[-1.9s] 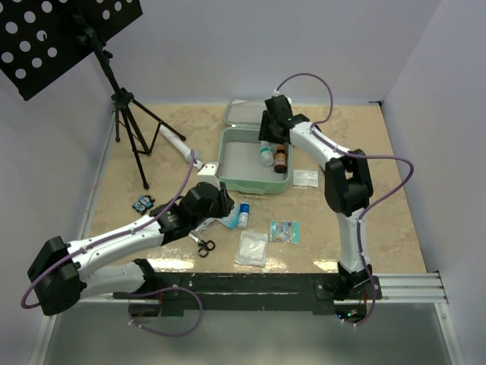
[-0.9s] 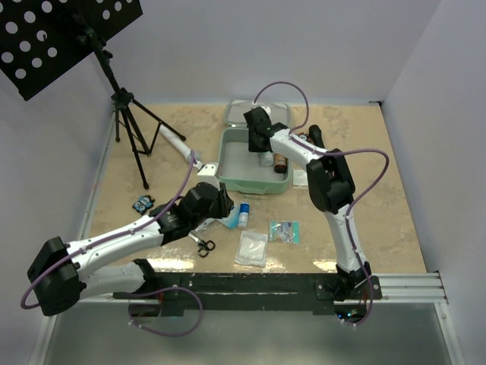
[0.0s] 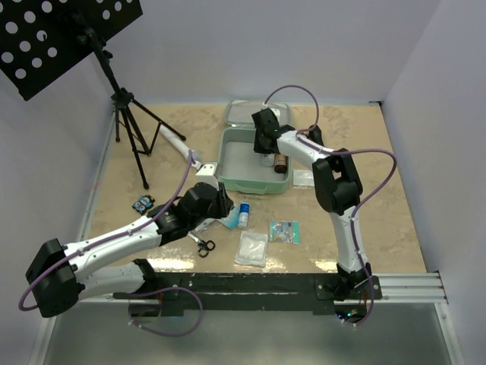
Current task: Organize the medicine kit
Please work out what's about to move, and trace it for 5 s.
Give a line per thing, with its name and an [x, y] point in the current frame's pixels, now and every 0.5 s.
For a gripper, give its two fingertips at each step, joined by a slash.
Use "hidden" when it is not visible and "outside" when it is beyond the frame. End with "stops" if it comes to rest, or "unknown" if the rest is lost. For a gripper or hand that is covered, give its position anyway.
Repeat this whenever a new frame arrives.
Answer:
small blue and white bottle: [244, 214] [244, 214] [244, 214] [244, 214] [244, 214] [245, 215] [234, 178] [242, 153] [234, 149] [233, 151] [233, 154]
robot's left gripper: [226, 201]/[232, 202] [223, 197]/[229, 197] [188, 186]/[207, 183] [188, 200]/[208, 197] [188, 204]/[207, 201] [188, 205]/[206, 201] [190, 205]/[208, 202] stops
robot's right gripper: [260, 149]/[262, 149] [252, 137]/[257, 137] [251, 169]/[263, 167] [247, 200]/[261, 197] [241, 214]/[255, 210] [241, 214]/[249, 212] [230, 180]/[238, 178] [242, 148]/[249, 148] [231, 147]/[237, 147] [227, 149]/[237, 149] [229, 140]/[241, 140]

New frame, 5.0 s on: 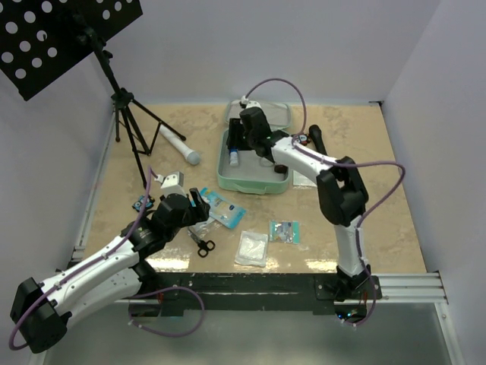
flat blue packet: [224, 208] [223, 208] [223, 208] [222, 208] [223, 207] [223, 206] [222, 205] [219, 205] [208, 199] [210, 182] [221, 169]
robot's left gripper: [190, 208]/[208, 205] [193, 209]/[211, 205] [206, 219]/[219, 211] [212, 220]/[222, 211] [217, 216]/[223, 211] [218, 217]/[225, 210] [223, 212]/[226, 210] [222, 209]/[222, 209] [211, 202]/[211, 202] [214, 183]/[214, 183] [226, 171]/[226, 171]
robot's right gripper: [228, 142]/[240, 142] [235, 156]/[249, 154] [253, 188]/[265, 186] [259, 191]/[270, 189] [261, 191]/[272, 189] [261, 192]/[272, 190] [262, 193]/[273, 191] [262, 193]/[273, 191] [261, 194]/[272, 191] [250, 183]/[263, 178] [248, 170]/[262, 167]

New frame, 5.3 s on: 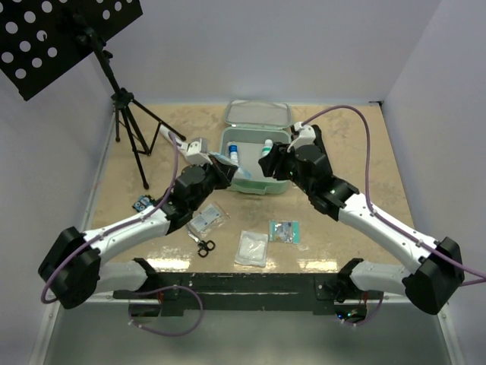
flat blue packet: [231, 165] [240, 153] [244, 165] [248, 167] [249, 170] [250, 173] [252, 173] [250, 173] stops
robot's left gripper: [235, 166]/[235, 166] [245, 153]/[245, 153] [248, 161]/[248, 161] [255, 164]/[255, 164] [254, 166]/[254, 166] [253, 174]/[255, 171] [244, 180]/[249, 175] [224, 178]/[230, 175] [208, 187]/[216, 183] [204, 194]/[211, 190] [203, 195]/[211, 191]
robot's right gripper: [260, 161]/[273, 160] [266, 172]/[279, 172] [269, 169]/[282, 169] [270, 170]/[283, 170] [271, 172]/[284, 172] [271, 172]/[284, 172] [271, 174]/[284, 174] [264, 175]/[276, 174] [281, 153]/[294, 156] [282, 154]/[291, 156] [288, 157]/[289, 157]

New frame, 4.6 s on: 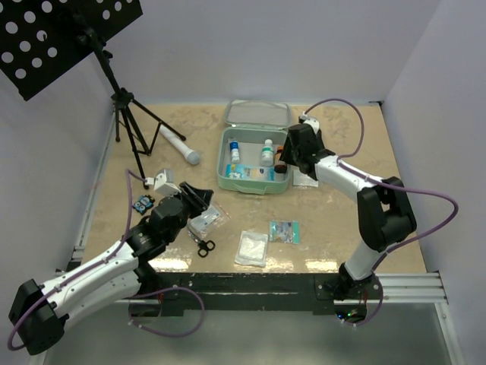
mint green medicine case: [255, 148] [254, 148] [251, 151] [249, 153] [248, 154] [247, 160] [246, 175] [247, 174] [258, 169] [263, 165] [261, 157]
white bottle with green label: [267, 154] [265, 154] [259, 160] [257, 163] [256, 164] [256, 170] [257, 182] [258, 182] [264, 178] [265, 174] [266, 165]
brown medicine bottle: [280, 159] [278, 161] [269, 169] [264, 173] [264, 174] [267, 179] [272, 189] [272, 189] [279, 186] [280, 184] [278, 177]
small blue and white bottle: [235, 151] [232, 150] [230, 149] [229, 148] [228, 149] [227, 159] [224, 180] [226, 178] [238, 173] [241, 165] [241, 155]
flat blue packet: [250, 173] [247, 173] [236, 175] [230, 176] [231, 177] [234, 185] [240, 203] [239, 202] [249, 197] [249, 191] [247, 181]
black microphone: [321, 151] [321, 151] [321, 151] [321, 151] [321, 151] [321, 151] [321, 151] [321, 151] [321, 151] [330, 151] [341, 151]
robot's left gripper: [204, 194]/[211, 191] [205, 196]/[212, 192] [208, 198]/[216, 194] [202, 190]/[210, 185] [200, 189]/[212, 182] [201, 191]/[212, 184] [203, 191]/[215, 184] [205, 187]/[216, 181] [221, 178]/[222, 178] [222, 167]/[224, 167] [221, 157]/[222, 157]
robot's right gripper: [283, 154]/[291, 156] [288, 159]/[288, 159] [279, 169]/[279, 169] [270, 178]/[277, 179] [274, 164]/[285, 167] [277, 166]/[278, 166] [280, 174]/[281, 174] [280, 174]/[280, 174] [291, 170]/[292, 171] stops

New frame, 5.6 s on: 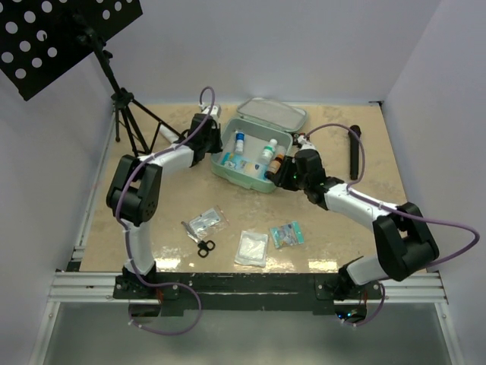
mint green medicine case: [257, 145] [256, 145] [253, 153] [261, 180] [265, 189] [267, 191] [267, 191] [270, 191] stops
white bottle with green label: [268, 151] [265, 151] [260, 159] [268, 194] [268, 204] [268, 206] [268, 205] [269, 205] [269, 207] stops
brown medicine bottle: [275, 166] [271, 164] [267, 174] [269, 209] [265, 220] [264, 222] stops
small blue and white bottle: [239, 142] [236, 142] [234, 150] [242, 174] [247, 180] [248, 181] [249, 181] [248, 181] [248, 182] [249, 182] hidden
flat blue packet: [244, 167] [241, 167] [238, 176] [236, 203] [234, 208] stops
white gauze packet: [251, 249] [251, 249] [251, 249] [251, 251] [250, 261] stops
black microphone: [354, 151] [365, 154] [376, 157] [387, 160] stops
robot's left gripper: [217, 143]/[220, 143] [216, 143]/[218, 143] [216, 152]/[218, 153] [222, 171]/[224, 172] [227, 175]/[228, 177] [229, 154]/[235, 158] [222, 160]/[228, 161] [211, 194]/[217, 193] [215, 197]/[219, 197] stops
robot's right gripper: [273, 178]/[279, 179] [272, 172]/[281, 174] [277, 159]/[287, 160] [282, 157]/[292, 158] [283, 168]/[292, 168] [280, 171]/[289, 171] [265, 172]/[268, 172] [258, 184]/[260, 184] [257, 194]/[259, 193] [257, 203]/[259, 202] [257, 200]/[263, 199]

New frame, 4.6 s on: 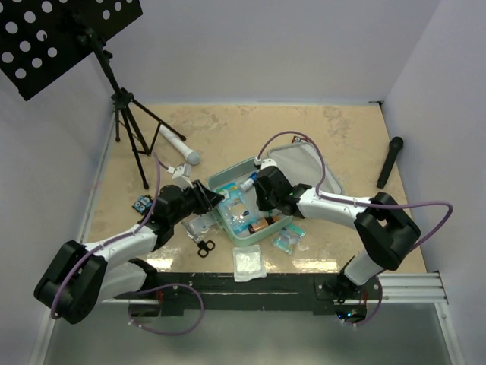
small blue and white bottle: [249, 182] hidden hidden hidden [248, 182] [248, 181] [248, 180] [250, 179] [255, 176] [260, 175] [263, 174]
flat blue packet: [237, 208] [237, 208] [236, 208] [235, 208] [235, 208] [235, 208] [236, 208] [237, 206] [238, 202] [239, 198] [240, 195]
robot's left gripper: [218, 197]/[222, 196] [217, 196]/[222, 195] [215, 197]/[220, 196] [214, 198]/[219, 197] [212, 198]/[217, 197] [207, 193]/[214, 191] [196, 200]/[212, 195] [208, 202]/[219, 199] [215, 189]/[222, 188] [219, 172]/[224, 172] [201, 163]/[215, 161]
robot's right gripper: [257, 203]/[259, 202] [256, 196]/[262, 195] [243, 186]/[245, 186] [243, 193]/[245, 193] [244, 188]/[246, 188] [242, 174]/[251, 172] [249, 181]/[257, 179] [251, 177]/[260, 176] [253, 180]/[261, 178] stops

